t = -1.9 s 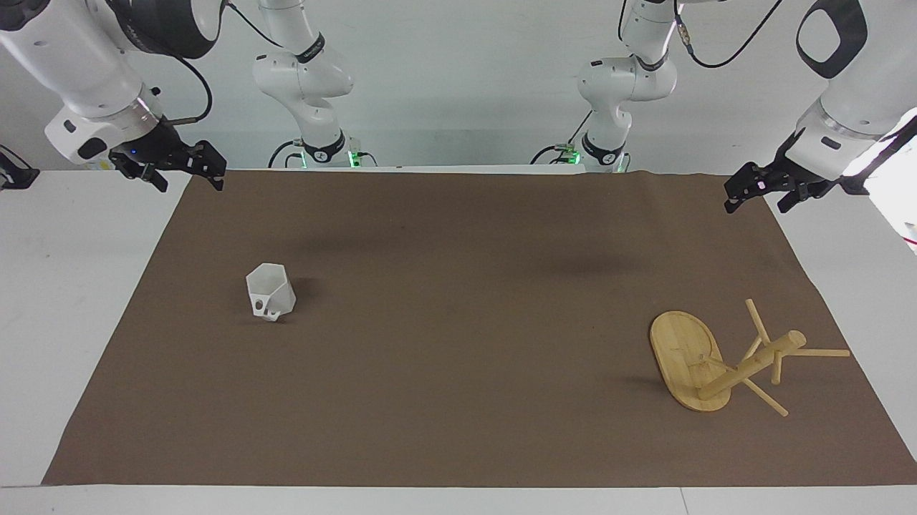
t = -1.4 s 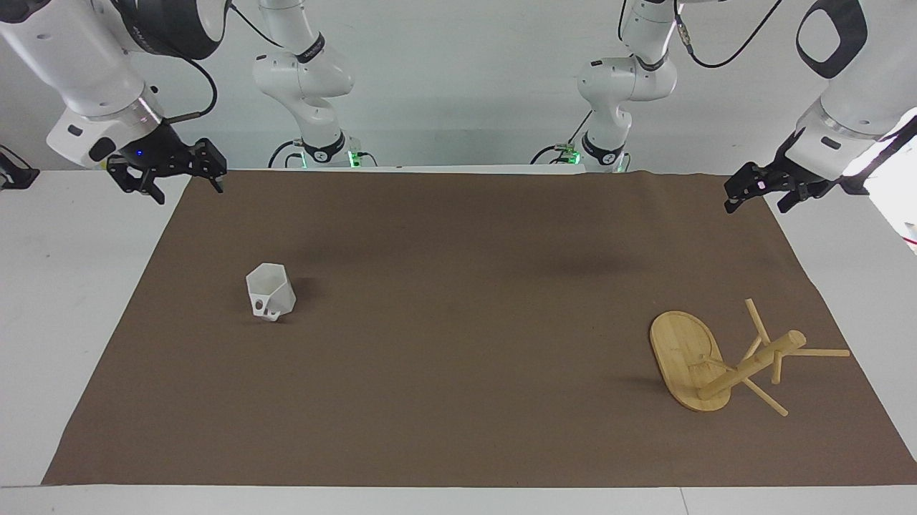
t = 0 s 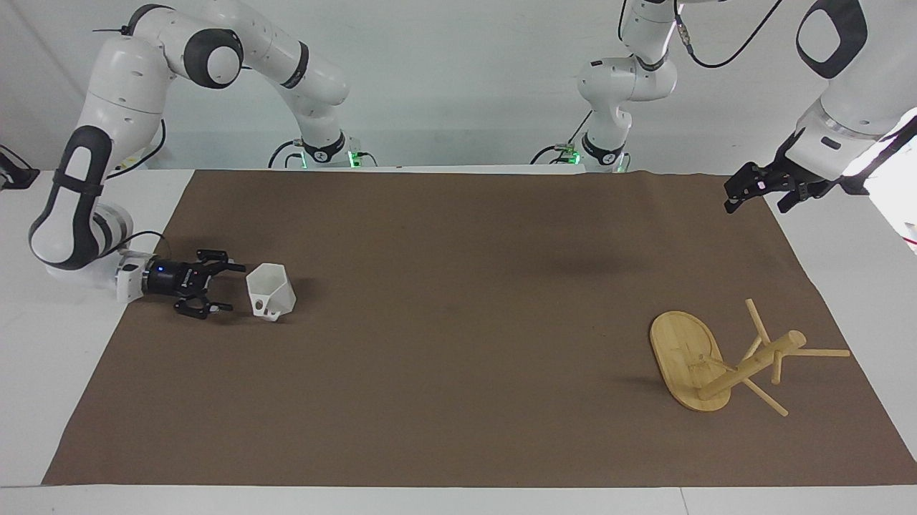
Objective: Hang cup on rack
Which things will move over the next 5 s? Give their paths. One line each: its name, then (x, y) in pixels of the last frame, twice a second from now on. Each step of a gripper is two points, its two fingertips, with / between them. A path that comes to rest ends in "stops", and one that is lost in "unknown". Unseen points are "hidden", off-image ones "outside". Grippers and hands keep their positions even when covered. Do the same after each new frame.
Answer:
white faceted cup: (271, 292) (271, 292) (271, 290) (273, 288) (275, 287) (294, 290) (376, 296) (484, 280) (518, 268) (524, 265) (524, 265)
robot's left gripper: (732, 208)/(781, 207) (732, 208)/(781, 207) (732, 208)/(781, 207) (730, 208)/(780, 207) (730, 208)/(780, 207) (733, 209)/(783, 208) (728, 215)/(778, 214) (659, 227)/(707, 223) (583, 246)/(627, 237) (555, 249)/(595, 235) (535, 255)/(570, 242)
robot's right gripper: (234, 307)/(246, 271) (260, 307)/(271, 272) (270, 307)/(282, 273) (276, 305)/(287, 271) (285, 309)/(295, 274) (295, 305)/(303, 278) (391, 322)/(397, 290) (493, 307)/(498, 274) (532, 286)/(533, 255) stops

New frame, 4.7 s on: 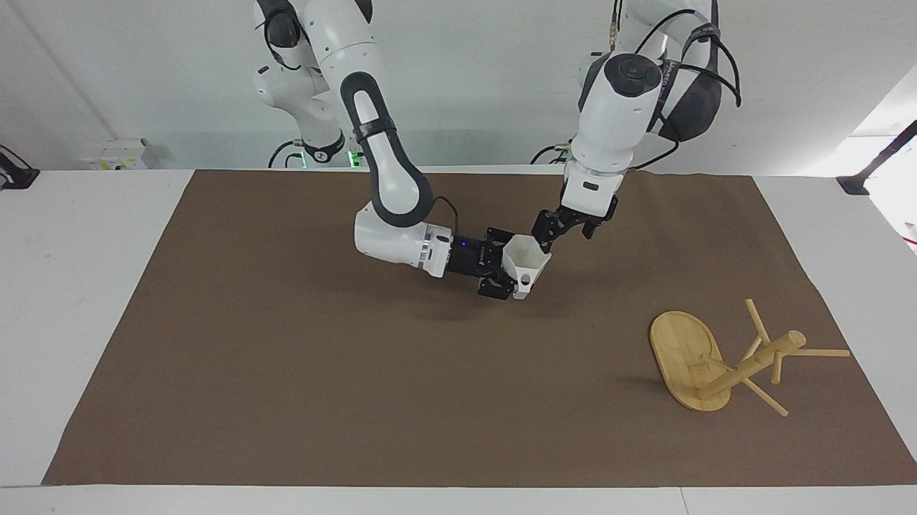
white faceted cup: (524, 265) (524, 265) (524, 265) (539, 285) (572, 308) (638, 326) (670, 334) (678, 346) (684, 357) (701, 371) (705, 371)
robot's left gripper: (546, 251)/(585, 237) (531, 258)/(555, 248) (537, 256)/(538, 256) (539, 264)/(541, 263) (580, 303)/(582, 302) (654, 311)/(655, 310) (681, 319)/(682, 319) (680, 330)/(681, 329) (688, 336)/(688, 335) (704, 334)/(705, 332) (712, 315)/(729, 297)
robot's right gripper: (535, 286)/(536, 256) (534, 286)/(536, 256) (534, 286)/(536, 256) (519, 299)/(523, 261) (417, 312)/(420, 274) (277, 291)/(284, 248) (230, 231)/(258, 190) (181, 190)/(229, 164) (177, 178)/(231, 168) (173, 175)/(227, 170) (166, 172)/(219, 168)

